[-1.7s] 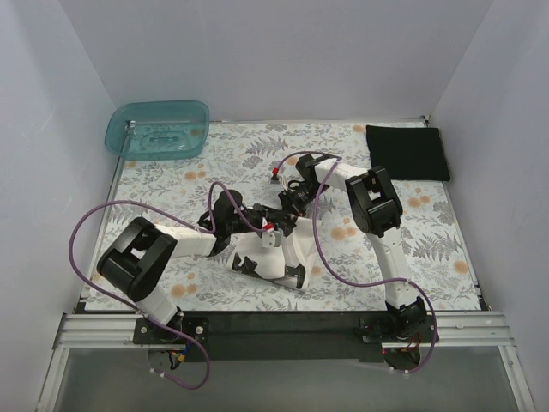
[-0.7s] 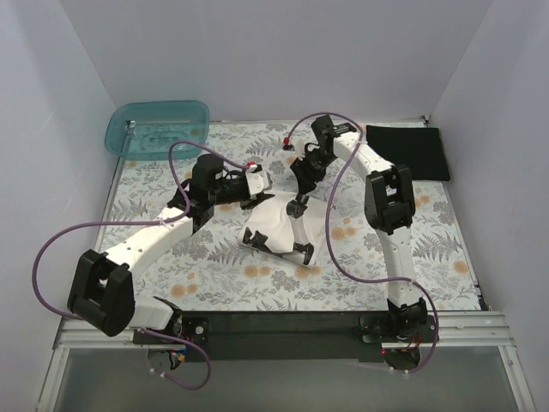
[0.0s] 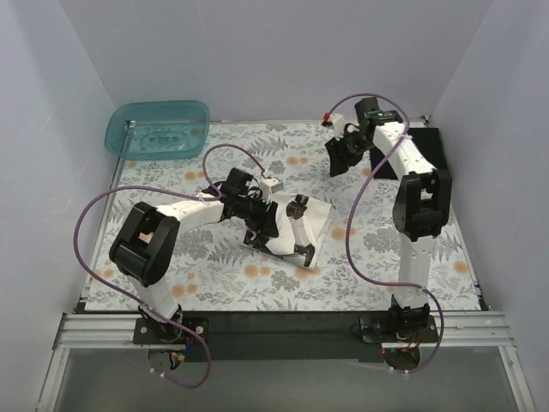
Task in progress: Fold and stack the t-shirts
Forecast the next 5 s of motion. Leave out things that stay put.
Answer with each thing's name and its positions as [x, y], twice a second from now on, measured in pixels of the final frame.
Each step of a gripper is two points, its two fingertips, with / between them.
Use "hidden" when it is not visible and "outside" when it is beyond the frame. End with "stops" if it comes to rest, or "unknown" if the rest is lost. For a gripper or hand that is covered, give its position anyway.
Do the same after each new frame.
white t-shirt with black print: [287, 229] [289, 232] [291, 234] [291, 234] [291, 234] [291, 234] [292, 230] [293, 221] [295, 216] stops
robot's left gripper: [274, 231]/[279, 235] [282, 211]/[291, 215] [259, 196]/[266, 201] [262, 196]/[267, 201] [263, 202]/[268, 205] [265, 204]/[265, 204] [258, 193]/[259, 194] [259, 190]/[260, 191] [250, 181]/[261, 183] [277, 232]/[287, 228] [269, 245]/[277, 233]
robot's right gripper: [330, 175]/[338, 169] [337, 187]/[344, 183] [324, 198]/[332, 191] [325, 208]/[332, 201] [324, 210]/[328, 206] [326, 207]/[326, 207] [335, 205]/[335, 205] [333, 198]/[333, 198] [330, 180]/[343, 171] [301, 235]/[311, 235] [307, 238]/[316, 247]

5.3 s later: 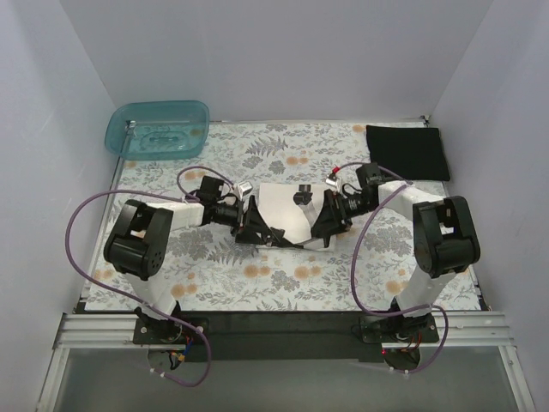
white t-shirt with black print: [296, 216] [296, 216] [298, 211] [299, 207] [299, 207] [299, 207] [299, 207] [299, 206] [299, 205] [303, 195] [327, 168]
robot's left gripper: [264, 242]/[273, 233] [277, 203]/[286, 195] [264, 189]/[270, 179] [304, 184]/[313, 198] [325, 233]/[326, 244] [334, 232]/[334, 240] [334, 230]/[334, 232] [337, 220]/[337, 222] [338, 219]/[338, 221] [328, 210]/[333, 221] [293, 191]/[308, 211]
robot's right gripper: [310, 231]/[319, 235] [304, 195]/[313, 196] [308, 180]/[317, 181] [346, 163]/[363, 164] [357, 188]/[375, 199] [357, 193]/[373, 206] [350, 203]/[363, 218] [329, 200]/[339, 216] [317, 192]/[324, 207] [319, 194]/[319, 194] [340, 156]/[340, 156]

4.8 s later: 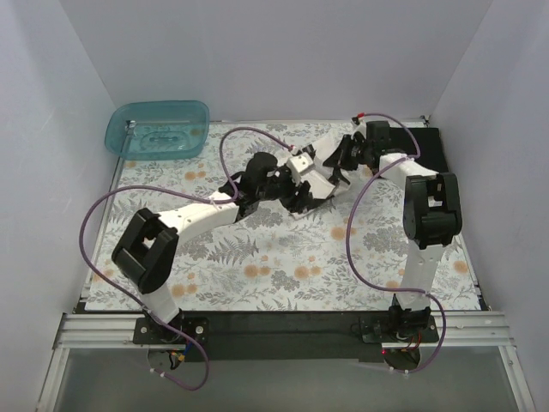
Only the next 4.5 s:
white t-shirt with black print: [316, 176] [342, 159] [359, 148] [370, 138] [375, 133] [381, 133] [391, 139] [400, 147] [403, 152] [403, 152]
robot's left gripper: [307, 190]/[315, 202] [282, 206]/[298, 224] [277, 213]/[293, 230] [275, 214]/[292, 232] [275, 215]/[292, 233] [276, 216]/[292, 234] [274, 219]/[291, 237] [274, 222]/[290, 240] [269, 218]/[286, 234] [236, 190]/[257, 195]
robot's right gripper: [325, 164]/[326, 164] [352, 148]/[352, 148] [368, 134]/[368, 134] [377, 125]/[378, 125] [380, 119]/[380, 119] [391, 118]/[391, 118] [407, 129]/[407, 129] [418, 137]/[418, 137] [415, 140]/[440, 131] [411, 118]/[438, 108]

